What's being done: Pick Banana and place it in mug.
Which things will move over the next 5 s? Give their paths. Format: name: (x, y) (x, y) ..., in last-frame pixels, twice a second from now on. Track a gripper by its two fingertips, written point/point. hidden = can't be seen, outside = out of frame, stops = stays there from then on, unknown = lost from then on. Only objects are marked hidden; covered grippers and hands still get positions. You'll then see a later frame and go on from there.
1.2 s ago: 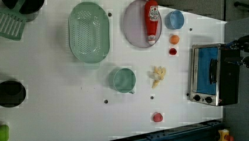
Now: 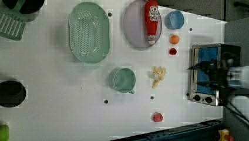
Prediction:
peeled toy banana: (158, 76) (158, 76) (159, 77) (159, 77) (167, 74) (193, 74) (192, 82) (164, 91) (144, 89) (132, 88) (127, 85)
black robot gripper: (188, 69)/(196, 83) (174, 71)/(182, 83) (161, 73)/(168, 82) (155, 74)/(160, 80) (163, 70)/(166, 75) (188, 70)/(193, 74) (187, 78)/(192, 83) (159, 86)/(164, 91) (142, 84)/(146, 89) (131, 81)/(137, 91) (132, 76)/(141, 92)

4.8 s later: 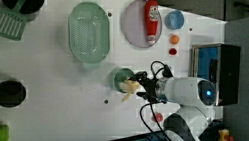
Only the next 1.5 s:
peeled toy banana: (130, 87) (123, 81) stops
black robot gripper: (128, 79)/(136, 93) (141, 72)/(150, 90) (185, 64)/(195, 84) outside

